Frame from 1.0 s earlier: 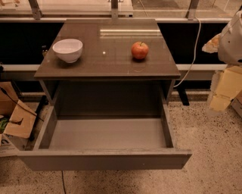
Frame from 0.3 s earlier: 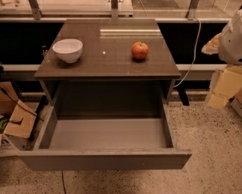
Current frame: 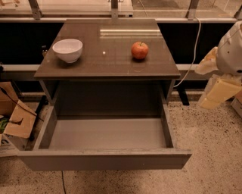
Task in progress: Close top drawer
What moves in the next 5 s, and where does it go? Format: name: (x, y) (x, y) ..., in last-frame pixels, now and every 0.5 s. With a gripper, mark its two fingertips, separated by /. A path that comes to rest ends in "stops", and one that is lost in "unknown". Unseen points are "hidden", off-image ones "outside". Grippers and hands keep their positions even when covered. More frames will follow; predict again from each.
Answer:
grey top drawer: (107, 127) (107, 127) (107, 127) (107, 127) (107, 127) (107, 126) (107, 122) (107, 120) (108, 116) (108, 111) (108, 105)
robot gripper: (195, 70)/(200, 105) (200, 109)/(202, 121) (192, 144)/(194, 148) (178, 168)/(180, 172) (164, 172)/(166, 177) (157, 162)/(158, 166) (154, 156)/(155, 160) (149, 151)/(150, 154) (147, 147)/(148, 151) (145, 139)/(145, 143) (142, 130)/(142, 133)

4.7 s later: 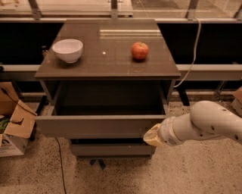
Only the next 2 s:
grey top drawer: (108, 109) (108, 104) (109, 99) stops
robot gripper: (144, 137)/(144, 140) (141, 127)/(141, 130) (138, 117)/(138, 120) (137, 114)/(136, 122) (135, 105)/(130, 127)

